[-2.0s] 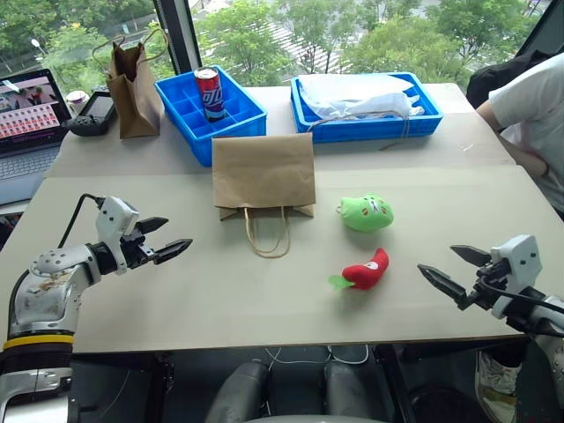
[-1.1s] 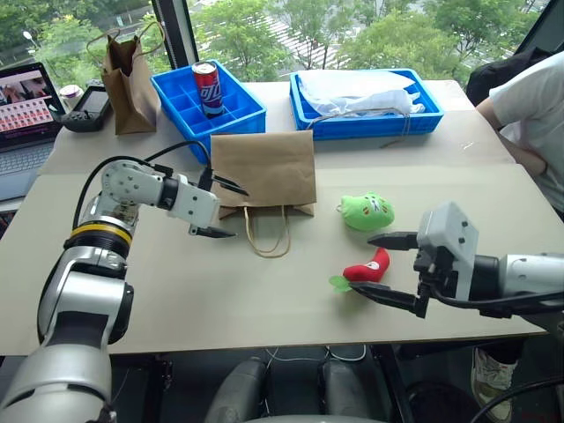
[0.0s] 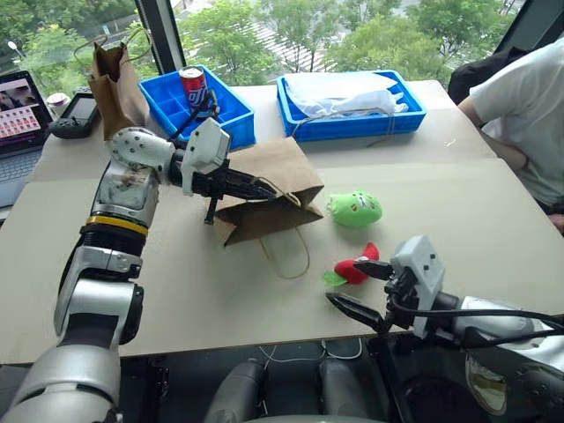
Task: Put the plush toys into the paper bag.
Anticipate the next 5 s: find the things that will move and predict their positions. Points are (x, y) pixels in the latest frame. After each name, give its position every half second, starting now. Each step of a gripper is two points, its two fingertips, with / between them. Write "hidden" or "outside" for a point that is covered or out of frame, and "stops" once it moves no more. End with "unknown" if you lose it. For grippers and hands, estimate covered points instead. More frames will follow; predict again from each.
brown paper bag: (267, 190) (271, 202) (273, 206) (273, 206) (275, 209) (278, 211) (280, 211) (282, 211) (279, 207) (273, 205) (273, 205)
red chili plush toy: (354, 267) (354, 267) (354, 267) (356, 266) (359, 265) (363, 264) hidden hidden (279, 226) (273, 225) (273, 225)
left gripper: (276, 191)/(276, 197) (285, 184)/(284, 189) (292, 169)/(292, 174) (291, 158)/(290, 161) (292, 175)/(292, 179) (294, 193)/(294, 197) (297, 197)/(297, 201) (301, 199)/(301, 202) (300, 197)/(300, 200) (296, 190)/(296, 194) (296, 189)/(296, 193)
right gripper: (353, 264)/(325, 294) (320, 246)/(297, 265) (297, 236)/(278, 249) (300, 235)/(283, 248) (330, 242)/(318, 261) (360, 249)/(353, 274) (339, 243)/(334, 262) (292, 227)/(287, 238) (280, 216)/(269, 234) (378, 200)/(354, 233) (364, 214)/(357, 223)

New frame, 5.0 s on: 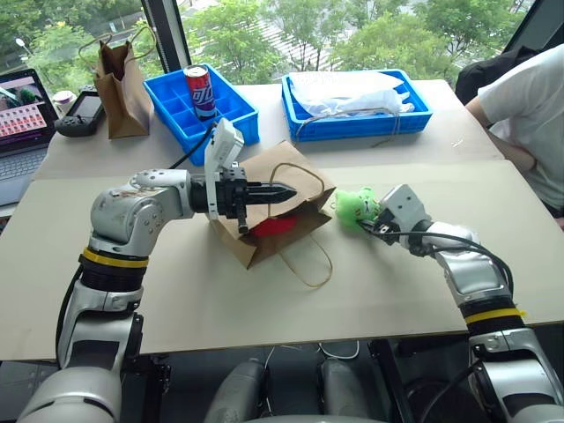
brown paper bag: (273, 205) (270, 201) (270, 201) (269, 201) (266, 201) (266, 194) (271, 185) (290, 193) (289, 199) stops
green plush toy: (357, 208) (371, 208) (295, 225) (277, 215) (273, 216) (276, 204) (286, 179) (296, 183) (294, 190) stops
left gripper: (296, 189)/(296, 193) (302, 185)/(302, 188) (305, 185)/(305, 189) (304, 183)/(304, 187) (300, 181)/(300, 185) (294, 172)/(294, 175) (290, 150)/(290, 154) (285, 139)/(285, 143) (262, 146)/(263, 150) (204, 119)/(205, 124) (223, 179)/(225, 183)
right gripper: (364, 214)/(357, 223) (385, 214)/(381, 221) (306, 227)/(302, 234) (286, 211)/(278, 222) (316, 223)/(297, 249) (316, 223)/(306, 239) (328, 158)/(327, 162) (323, 145)/(321, 152) (338, 150)/(329, 168) (393, 94)/(368, 142) (352, 214)/(351, 217)

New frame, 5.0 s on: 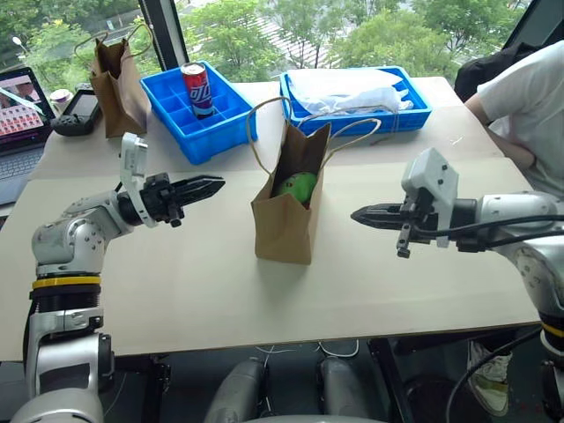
brown paper bag: (289, 199) (289, 199) (287, 199) (286, 199) (289, 199) (290, 197) (297, 201) (308, 194) (302, 215) (293, 223) (285, 222)
left gripper: (223, 179)/(225, 183) (226, 187)/(233, 202) (250, 209)/(262, 235) (260, 216)/(277, 245) (269, 212)/(288, 240) (278, 206)/(302, 231) (282, 217)/(287, 223) (271, 193)/(271, 197) (259, 202)/(260, 205) (227, 204)/(231, 214) (163, 192)/(175, 218)
right gripper: (352, 214)/(351, 217) (323, 209)/(322, 211) (292, 211)/(291, 215) (275, 216)/(275, 220) (278, 215)/(278, 218) (284, 207)/(284, 210) (279, 210)/(279, 212) (323, 212)/(323, 216) (382, 244)/(382, 247) (409, 243)/(409, 245) (414, 224)/(414, 226)

